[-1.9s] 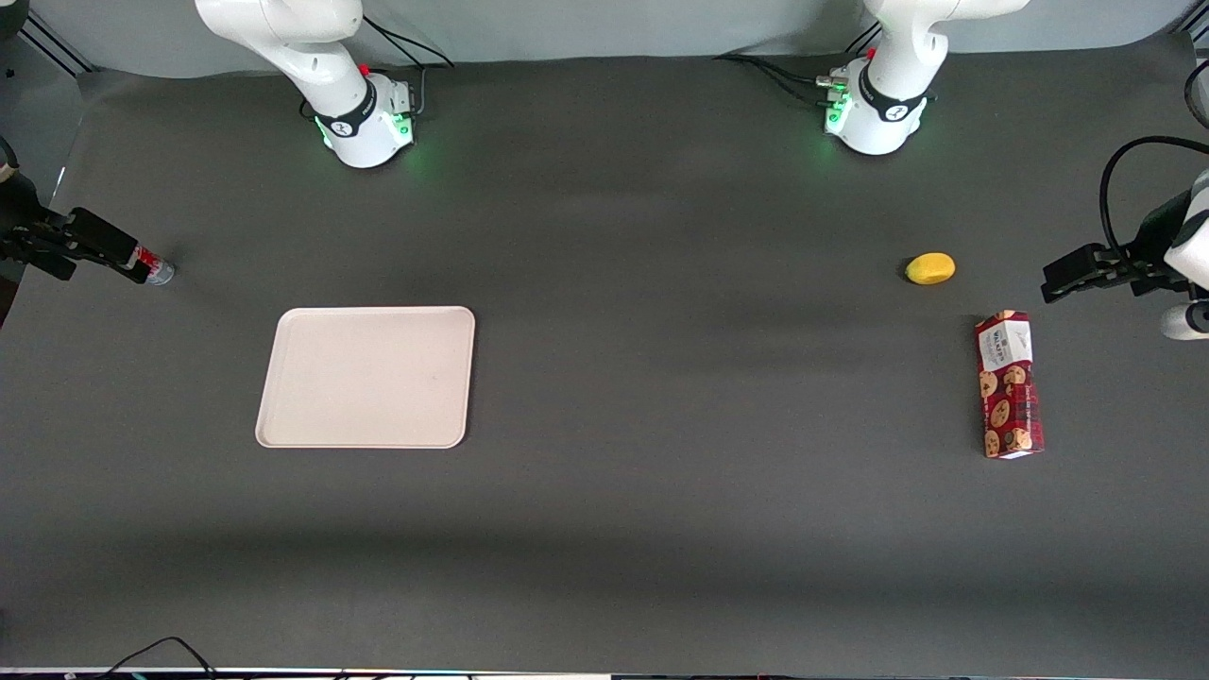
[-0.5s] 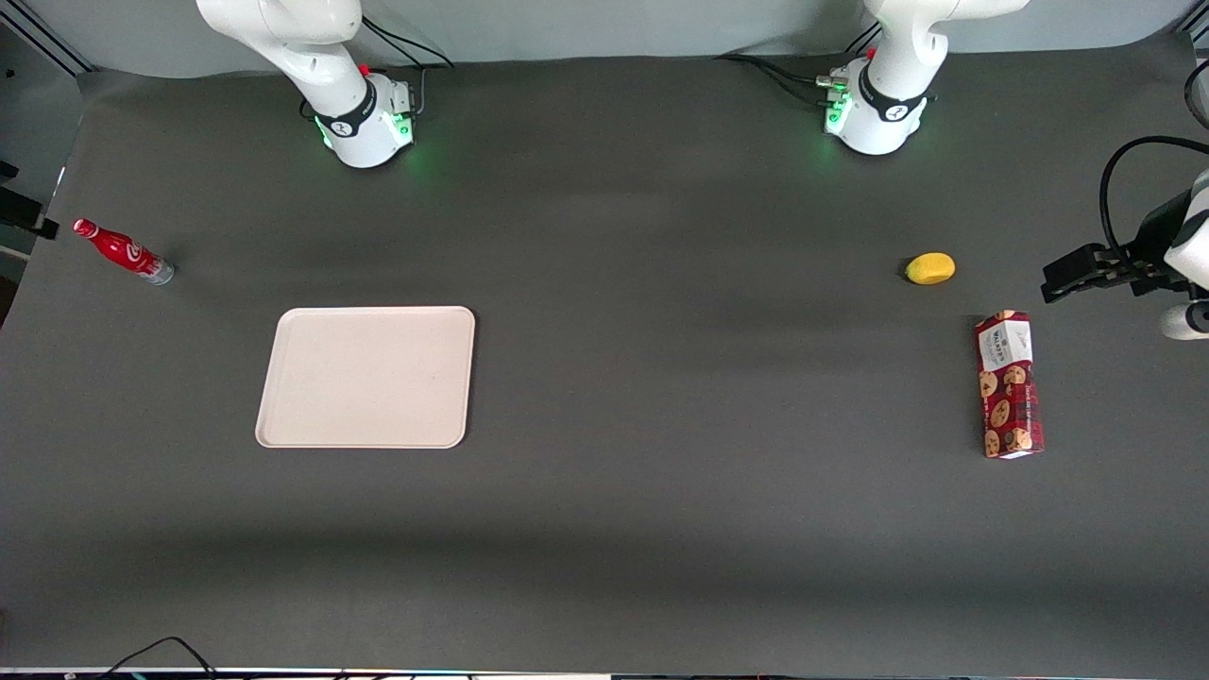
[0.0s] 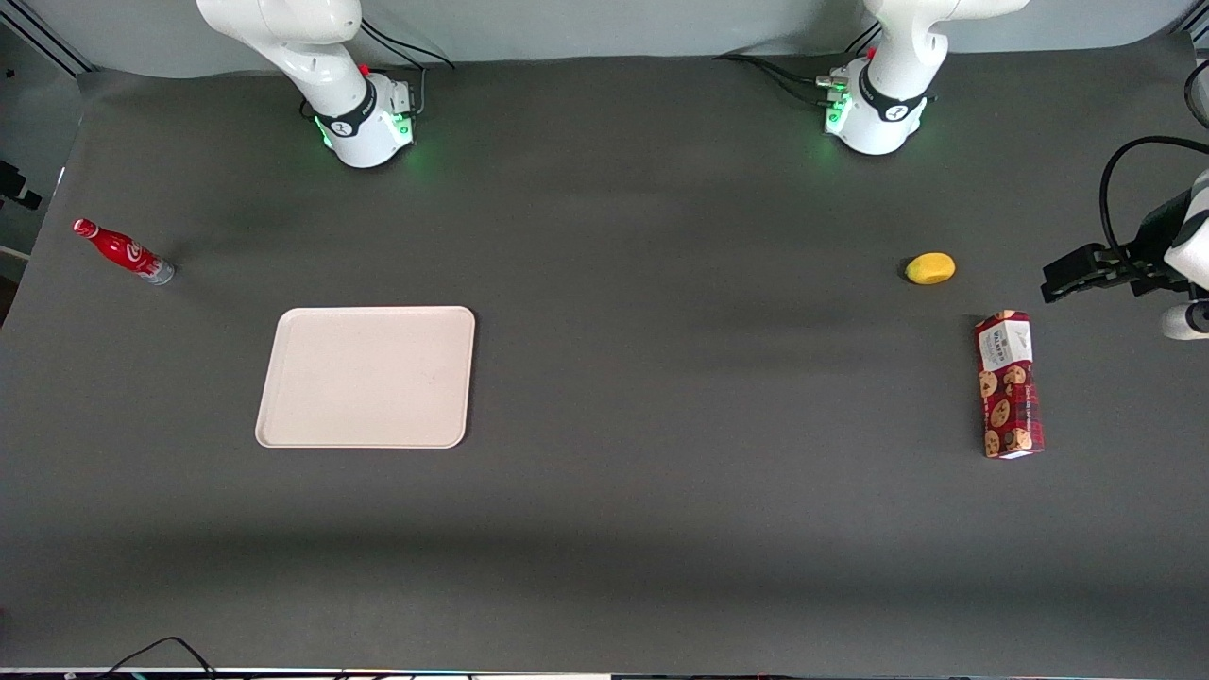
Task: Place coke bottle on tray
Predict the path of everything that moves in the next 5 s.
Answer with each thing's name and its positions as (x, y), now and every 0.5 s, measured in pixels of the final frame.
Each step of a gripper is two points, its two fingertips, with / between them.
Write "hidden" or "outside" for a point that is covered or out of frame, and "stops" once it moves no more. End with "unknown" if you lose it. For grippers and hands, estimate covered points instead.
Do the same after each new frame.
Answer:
gripper: outside/(38, 205) (22, 202)/(70, 211) (35, 197)/(81, 207) (55, 209)/(101, 220) (68, 214)/(113, 224) (74, 222)/(117, 230) (75, 220)/(117, 228) (73, 214)/(115, 224) (84, 217)/(114, 224) (101, 222)/(102, 222) (85, 219)/(108, 225)

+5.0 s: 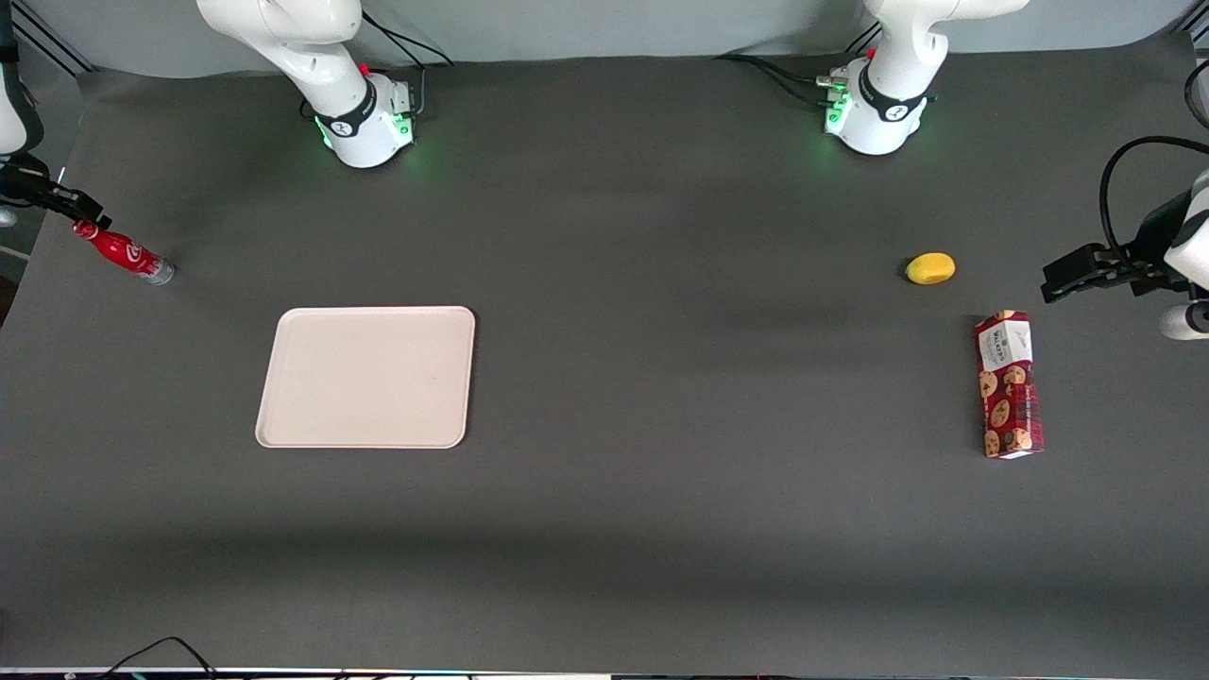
gripper: (87, 219)/(108, 225) (31, 204)/(71, 212) outside outside outside (43, 189)/(83, 203) (60, 207)/(102, 220) (63, 208)/(105, 222) (72, 221)/(113, 233) (73, 224)/(114, 235) (92, 232)/(106, 236)

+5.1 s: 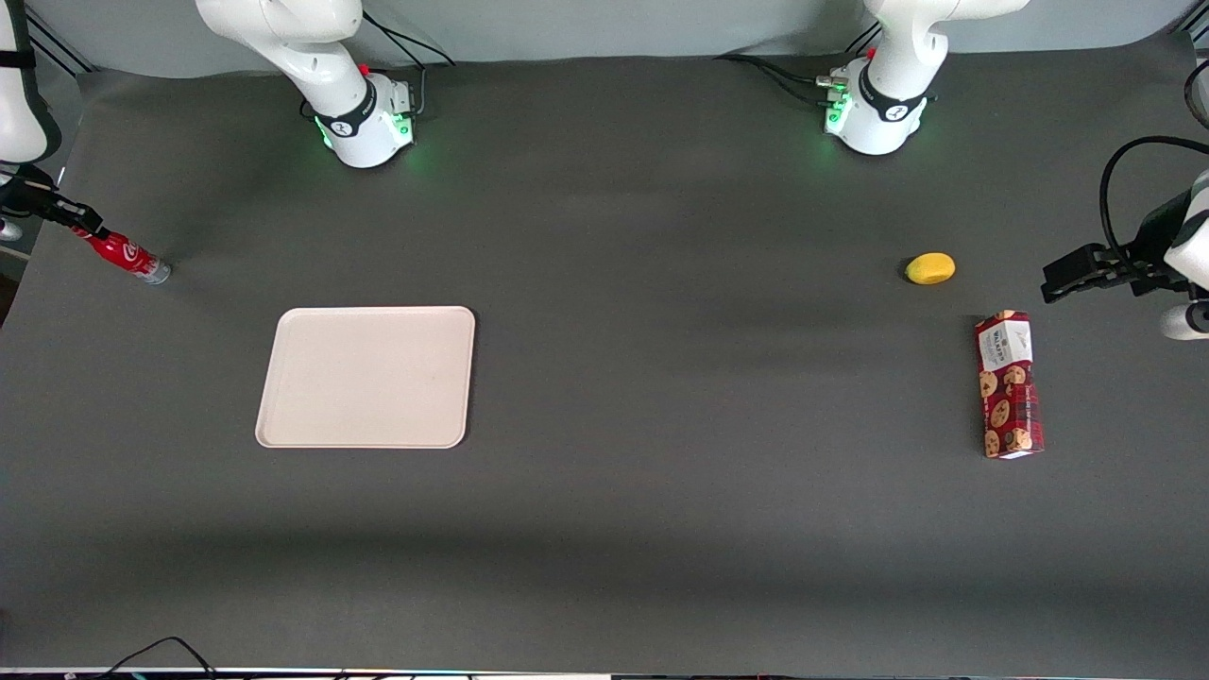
red coke bottle: (123, 251) (91, 250) (15, 231) (40, 254) (183, 342) (229, 405) (254, 419) (265, 418) stops
gripper: (92, 232)/(106, 236) (70, 232)/(85, 235) outside outside (136, 319)/(159, 320) (193, 393)/(213, 394) (220, 408)/(239, 409) (233, 407)/(251, 407) (218, 404)/(264, 406) (154, 378)/(213, 381) (40, 235)/(111, 240)

